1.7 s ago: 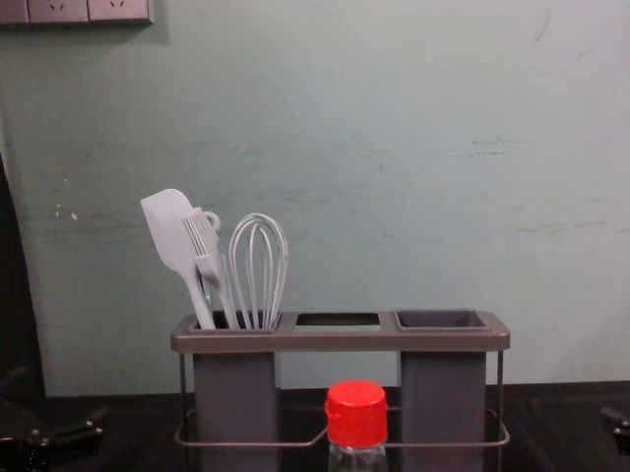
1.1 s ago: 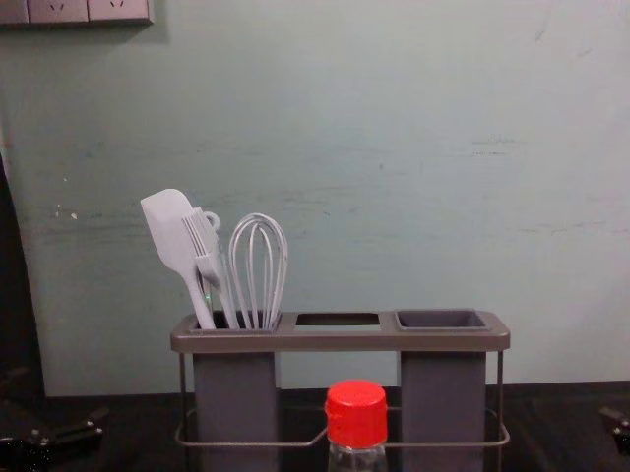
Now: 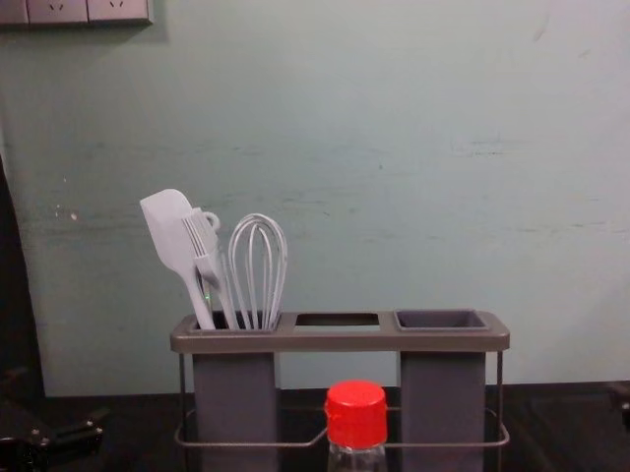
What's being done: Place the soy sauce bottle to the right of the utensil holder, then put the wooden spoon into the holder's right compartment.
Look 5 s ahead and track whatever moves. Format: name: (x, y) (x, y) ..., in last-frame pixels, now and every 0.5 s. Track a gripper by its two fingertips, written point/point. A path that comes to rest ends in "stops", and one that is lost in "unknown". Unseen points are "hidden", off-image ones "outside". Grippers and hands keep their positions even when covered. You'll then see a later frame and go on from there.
soy sauce bottle with red cap: (356, 441) (356, 441) (356, 441) (356, 441) (356, 441) (356, 441) (356, 441) (363, 439) (398, 430) (433, 421) (535, 420)
right gripper: (609, 390)/(628, 356) (613, 369)/(628, 333) (550, 402)/(575, 351) (443, 470)/(484, 396) (362, 466)/(415, 393) (317, 464)/(374, 386) (308, 456)/(363, 382) (315, 440)/(365, 375) (357, 402)/(400, 355) (400, 365)/(435, 336) outside

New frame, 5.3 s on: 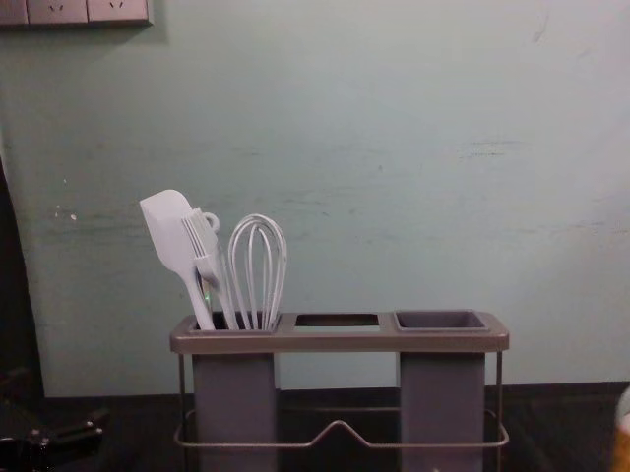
soy sauce bottle with red cap: (624, 423) (611, 390) (594, 366) (560, 374) (535, 380) (529, 387) (535, 392) (541, 394) (543, 394) stops
right gripper: outside outside (580, 269)/(604, 261) (540, 285)/(563, 276) (509, 296)/(533, 286) (499, 306)/(523, 296) (506, 313)/(530, 302) (512, 316)/(536, 306) (515, 317)/(539, 306) stops

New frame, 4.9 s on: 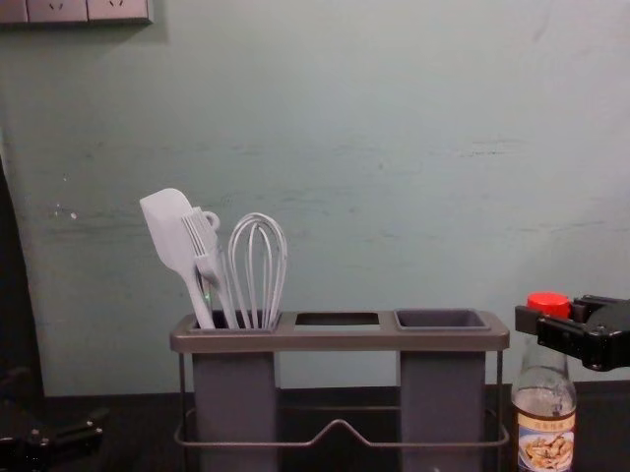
right gripper: (518, 319)/(541, 308) (509, 322)/(550, 299) (505, 325)/(560, 298) (537, 278)/(595, 247) (561, 216)/(614, 184) (519, 266)/(567, 229) (456, 425)/(503, 375) (455, 470)/(504, 452) outside outside outside

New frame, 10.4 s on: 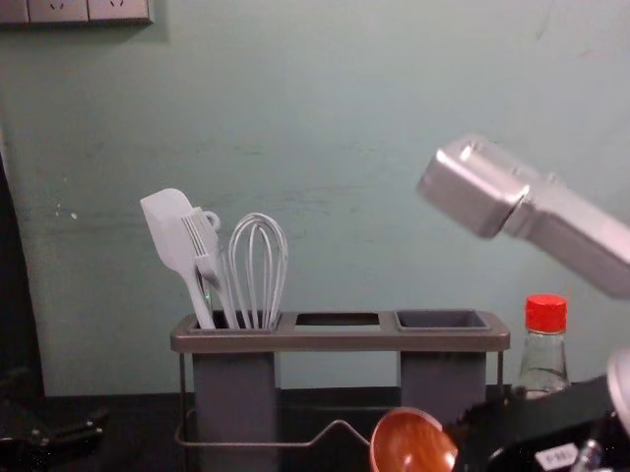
wooden spoon: (421, 458) (440, 361) (442, 213) (424, 157) (398, 178) (388, 201) (399, 219) (411, 239) (424, 268) (425, 291) (422, 311)
right gripper: (380, 470)/(415, 470) (367, 351)/(404, 318) (361, 171)/(397, 145) (350, 113)/(384, 91) (328, 138)/(359, 118) (319, 162)/(348, 142) (336, 181)/(368, 160) (367, 201)/(399, 181) (385, 230)/(417, 208) (386, 253)/(420, 229) (387, 272)/(427, 243)

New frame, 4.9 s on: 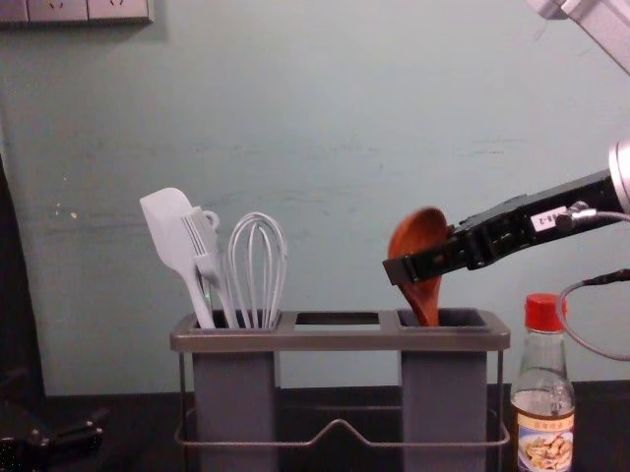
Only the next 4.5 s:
right gripper: (387, 271)/(422, 246) (389, 270)/(441, 233) (398, 263)/(451, 223) (471, 242)/(546, 187) (515, 284)/(594, 230) (539, 367)/(611, 324) (563, 450)/(627, 419) (567, 465)/(628, 438) stops

